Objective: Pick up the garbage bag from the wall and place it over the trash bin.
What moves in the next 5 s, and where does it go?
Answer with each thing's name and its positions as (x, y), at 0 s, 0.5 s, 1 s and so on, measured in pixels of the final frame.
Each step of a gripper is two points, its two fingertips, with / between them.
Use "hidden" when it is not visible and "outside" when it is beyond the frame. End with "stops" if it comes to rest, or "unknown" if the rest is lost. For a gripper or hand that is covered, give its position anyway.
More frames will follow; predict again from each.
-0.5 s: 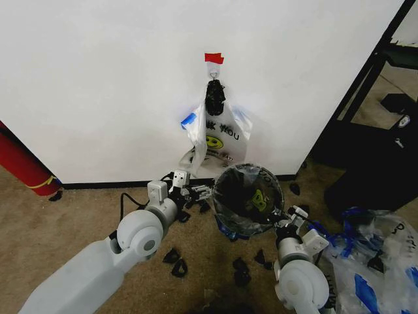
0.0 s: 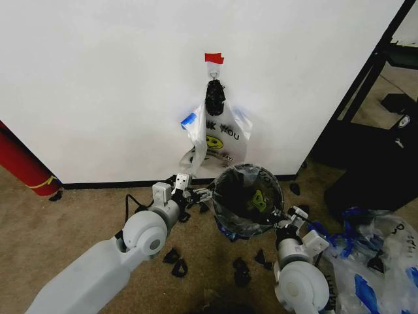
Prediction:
small black trash bin: (248, 202) (244, 203) (240, 204) (234, 207) (225, 216) (220, 220) stops
translucent smiley-face plastic bag: (247, 201) (242, 202) (238, 202) (232, 206) (223, 213) (218, 217) stops
robot's left gripper: (190, 180)/(213, 184) (189, 186)/(211, 190) (169, 174)/(192, 176) (119, 177)/(149, 178) (99, 194)/(133, 190) (103, 193)/(137, 190) (105, 195)/(138, 191) (109, 196)/(143, 193) (127, 196)/(160, 197) (125, 200)/(157, 199) (122, 199)/(154, 198)
robot's right gripper: (275, 203)/(275, 203) (276, 203)/(276, 203) (271, 203)/(271, 203) (257, 212)/(257, 212) (250, 212)/(250, 212) (250, 215)/(244, 211) (257, 217)/(240, 208) (259, 217)/(240, 208) (249, 222)/(233, 210) (302, 189)/(274, 186) (353, 198)/(312, 191)

